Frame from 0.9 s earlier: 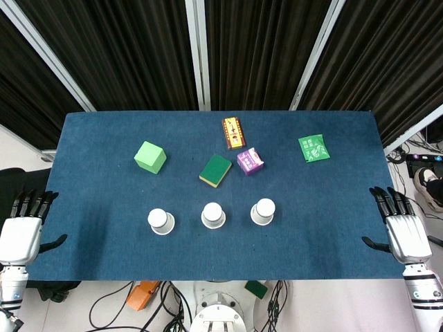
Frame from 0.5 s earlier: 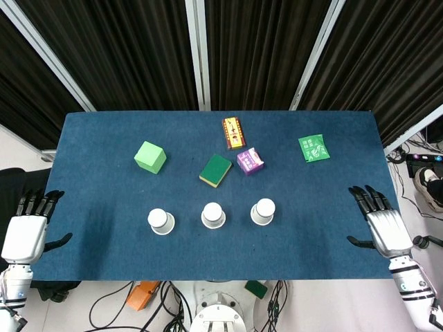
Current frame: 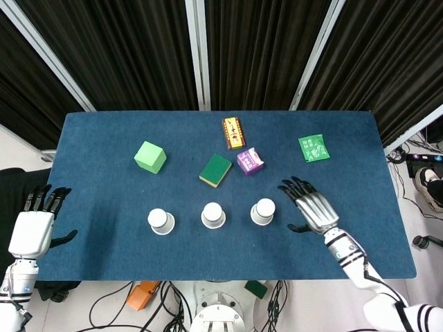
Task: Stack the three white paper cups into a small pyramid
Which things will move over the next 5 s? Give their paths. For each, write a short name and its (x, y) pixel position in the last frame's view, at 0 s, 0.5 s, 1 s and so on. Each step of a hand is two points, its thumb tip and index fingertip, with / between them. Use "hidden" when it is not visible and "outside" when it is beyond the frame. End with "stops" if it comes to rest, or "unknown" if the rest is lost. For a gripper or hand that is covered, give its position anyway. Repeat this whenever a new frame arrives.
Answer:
white paper cup: (263, 212) (263, 212) (257, 212) (242, 215) (235, 217) stops
white paper cup: (161, 221) (161, 221) (161, 221) (161, 221) (161, 221) (161, 221) (161, 221) (161, 221) (161, 221) (169, 218) (198, 210)
left robot hand: (77, 231)/(71, 190) (76, 230)/(71, 188) (76, 230)/(70, 189) (73, 232)/(68, 190) (72, 232)/(66, 191) (78, 230)/(73, 189) (109, 233)/(113, 193) (139, 239)/(154, 202) (149, 234)/(163, 204) (158, 229)/(169, 203) (189, 217)/(200, 194)
right robot hand: (289, 225)/(278, 187) (269, 221)/(260, 194) (262, 220)/(254, 197) (247, 223)/(238, 200) (239, 225)/(230, 202) (241, 224)/(228, 194) (282, 211)/(274, 173) (326, 204)/(327, 163) (333, 205)/(336, 164) (336, 207)/(340, 166) (350, 213)/(357, 172)

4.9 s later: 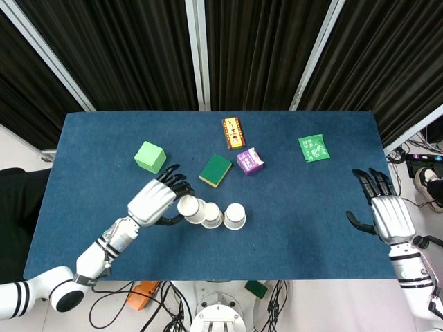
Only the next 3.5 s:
white paper cup: (192, 210) (221, 212) stops
left robot hand: (183, 216)/(193, 194) (213, 218)/(227, 196) (213, 216)/(227, 193) (214, 214)/(227, 191) (216, 216)/(228, 189) (195, 206)/(208, 169) (130, 203)/(130, 160) (75, 219)/(65, 177)
right robot hand: (347, 212)/(353, 171) (361, 216)/(371, 176) (362, 216)/(371, 175) (362, 216)/(372, 175) (362, 215)/(373, 174) (365, 216)/(375, 175) (368, 225)/(378, 181) (368, 237)/(379, 188)

